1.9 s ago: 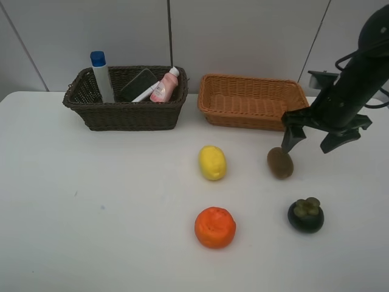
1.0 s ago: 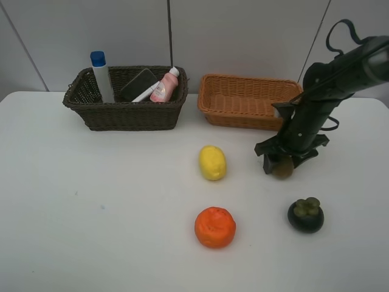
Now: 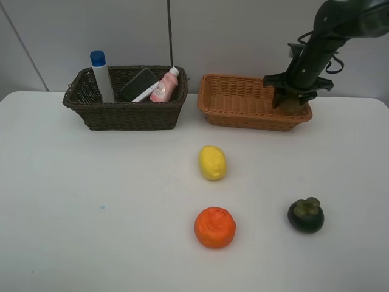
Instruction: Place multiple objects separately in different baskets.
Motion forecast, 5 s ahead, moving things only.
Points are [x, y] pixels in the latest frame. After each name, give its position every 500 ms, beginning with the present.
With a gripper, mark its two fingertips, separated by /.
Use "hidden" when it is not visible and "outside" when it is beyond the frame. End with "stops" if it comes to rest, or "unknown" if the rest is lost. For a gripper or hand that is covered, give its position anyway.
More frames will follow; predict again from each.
brown kiwi: [289, 102] [276, 93] stops
yellow lemon: [213, 162] [213, 162] [213, 162] [213, 162] [213, 162] [215, 161] [216, 157] [219, 131] [222, 106] [221, 103] [221, 103]
black robot gripper: [275, 108]/[302, 104] [267, 111]/[300, 110] [233, 124]/[270, 118] [200, 160]/[240, 148] [193, 171]/[230, 161] [198, 174]/[230, 165] [205, 172]/[232, 163] [220, 140]/[251, 135] [235, 109]/[270, 106] [263, 134]/[303, 130] [286, 180]/[332, 177]

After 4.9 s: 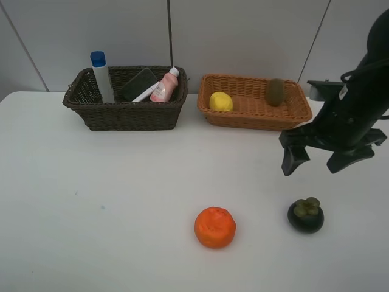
dark mangosteen: [306, 215] [306, 215] [306, 215] [306, 211] [305, 190] [293, 120] [269, 91] [257, 94] [248, 99] hidden hidden
black robot gripper: [286, 175]/[332, 172] [285, 203]/[330, 202] [282, 220]/[326, 219] [280, 221]/[322, 219] [283, 202]/[322, 196] [275, 131]/[309, 126] [253, 102]/[281, 97] [251, 111]/[284, 106] [242, 138]/[282, 133] [202, 235]/[242, 208] [202, 242]/[238, 213]

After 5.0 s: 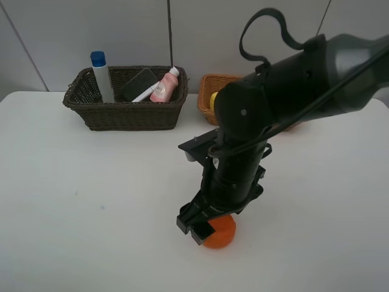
orange tangerine: [215, 228] [215, 228] [213, 230] [213, 220] [218, 180] [241, 124] [278, 97] [283, 109] stops
black robot gripper: [202, 242]/[238, 213] [203, 243]/[237, 214] [197, 248]/[233, 218] [194, 238]/[231, 210] [199, 195]/[236, 168] [224, 133]/[259, 116] [264, 92]/[298, 89] [307, 86]/[345, 90] outside outside outside

